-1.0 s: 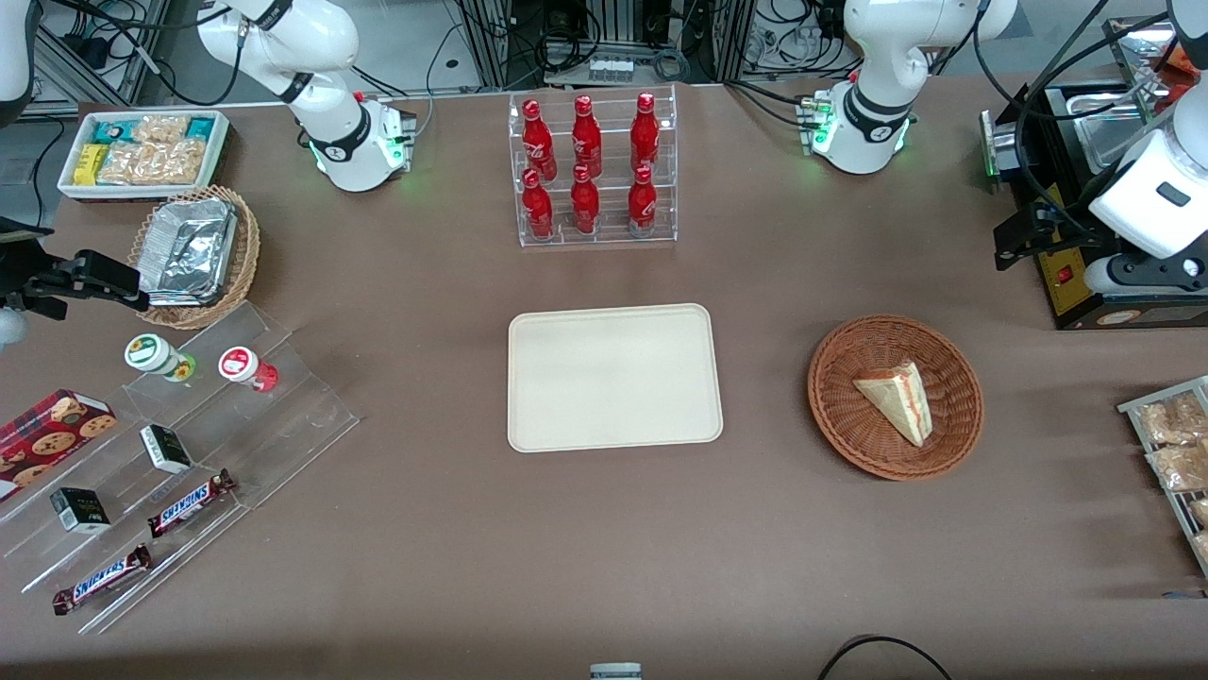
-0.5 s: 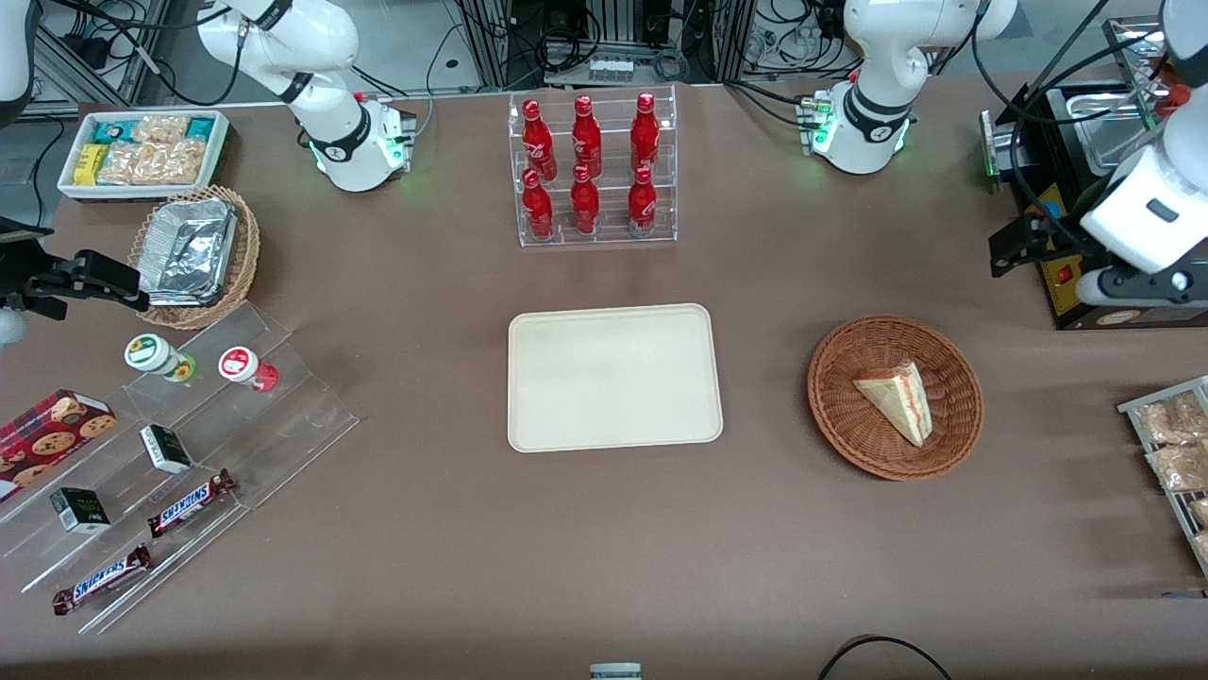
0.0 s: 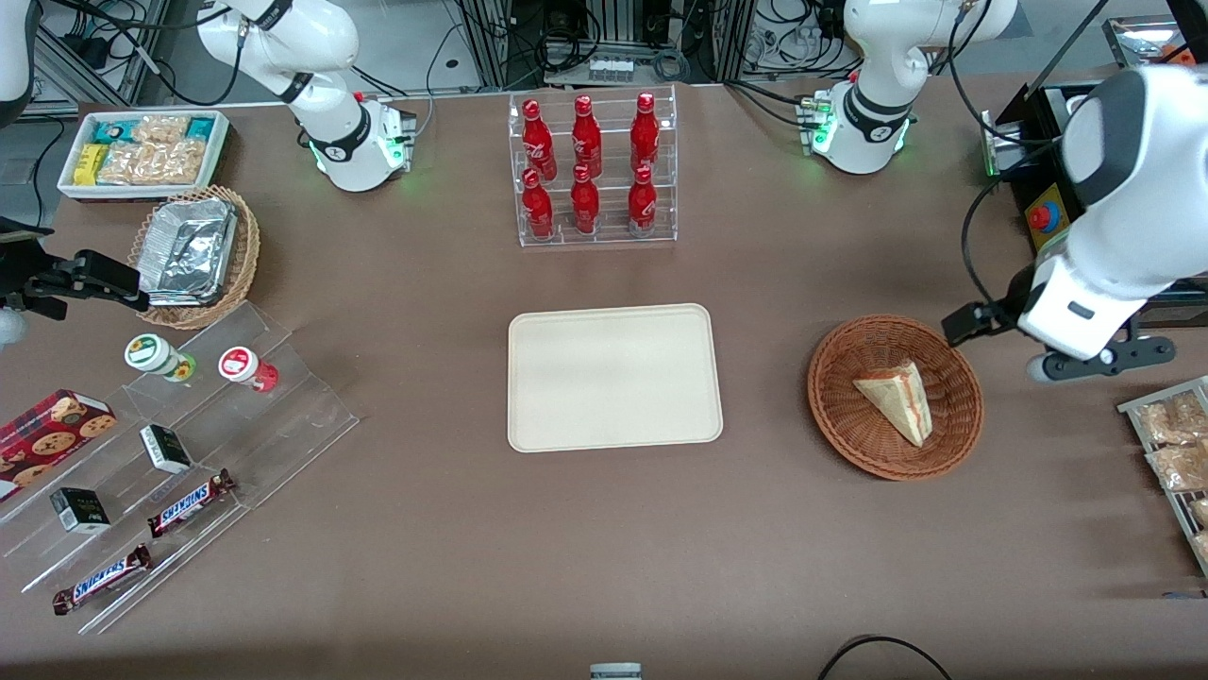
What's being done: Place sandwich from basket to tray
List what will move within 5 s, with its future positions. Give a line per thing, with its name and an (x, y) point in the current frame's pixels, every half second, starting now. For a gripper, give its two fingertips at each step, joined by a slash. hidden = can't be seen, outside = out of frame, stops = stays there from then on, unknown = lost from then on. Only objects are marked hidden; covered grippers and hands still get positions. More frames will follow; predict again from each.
triangular sandwich: (900, 399) (900, 399) (900, 399) (900, 399) (900, 399) (900, 399) (900, 399) (912, 397) (919, 386) (857, 382) (762, 379)
gripper: (953, 340)/(1021, 328) (925, 371)/(979, 344) (901, 384)/(947, 357) (890, 390)/(932, 362) (883, 389)/(925, 362) (884, 393)/(924, 366) (891, 388)/(911, 374) (906, 383)/(915, 376) (928, 365)/(937, 360) (857, 352)/(867, 349) (743, 339)/(753, 338)

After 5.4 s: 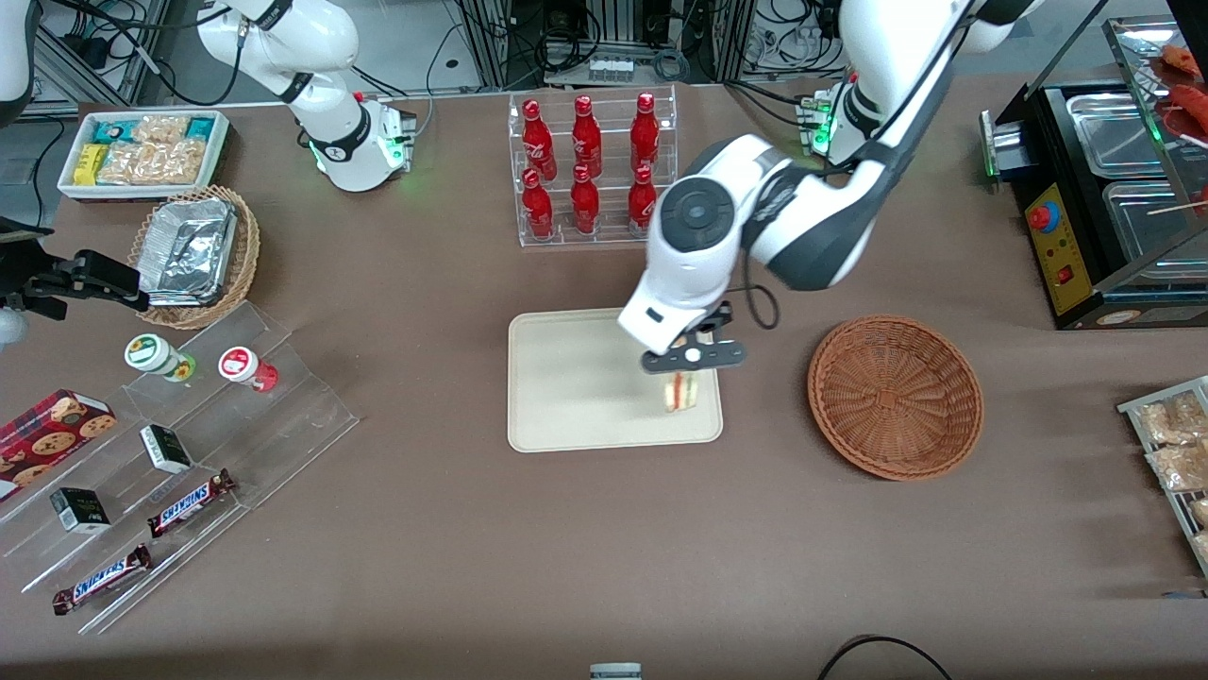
triangular sandwich: (681, 376) (634, 374) (619, 373) stops
gripper: (672, 338)/(682, 337) (625, 346)/(634, 346) (613, 349)/(621, 349) (609, 348)/(620, 348) (586, 351)/(631, 348) (632, 336)/(691, 320) (720, 333)/(781, 305) (801, 328)/(866, 302) (887, 305)/(957, 288) (961, 276)/(1034, 268) (961, 250)/(1037, 249)

